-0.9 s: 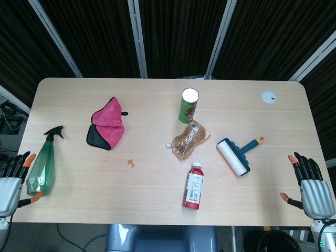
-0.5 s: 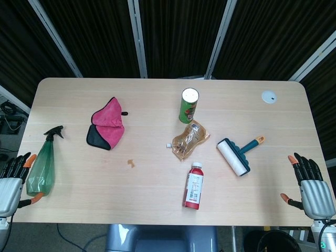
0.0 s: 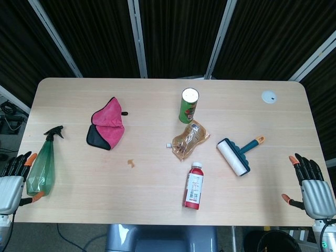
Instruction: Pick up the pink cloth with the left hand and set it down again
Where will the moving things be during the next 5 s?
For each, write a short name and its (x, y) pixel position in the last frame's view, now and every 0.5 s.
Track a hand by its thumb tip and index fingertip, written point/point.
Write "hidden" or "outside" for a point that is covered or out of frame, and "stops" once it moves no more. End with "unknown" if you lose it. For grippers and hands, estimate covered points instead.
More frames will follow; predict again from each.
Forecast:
pink cloth with black trim: (107, 125) (107, 125) (107, 125) (107, 125) (107, 125) (107, 126) (104, 136) (108, 141) (118, 148) (131, 162) (134, 163)
left robot hand: (44, 192)/(36, 154) (57, 163)/(54, 125) (75, 143)/(75, 109) (93, 136)/(95, 108) (103, 136)/(106, 112) (105, 137)/(108, 117) (102, 136)/(104, 126) (110, 140)/(111, 131) (127, 155)/(127, 146) (142, 171)/(143, 164) (139, 171)/(140, 163)

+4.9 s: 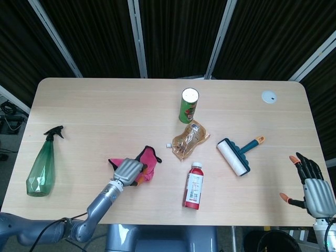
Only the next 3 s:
pink cloth with black trim: (136, 165) (122, 156) (112, 144) (101, 125) (100, 129) (98, 132) (98, 132)
left robot hand: (144, 175)/(146, 167) (116, 152)/(118, 145) (98, 133)/(99, 128) (90, 112)/(89, 105) (87, 125)/(85, 104) (78, 141)/(75, 108) (53, 162)/(43, 125)

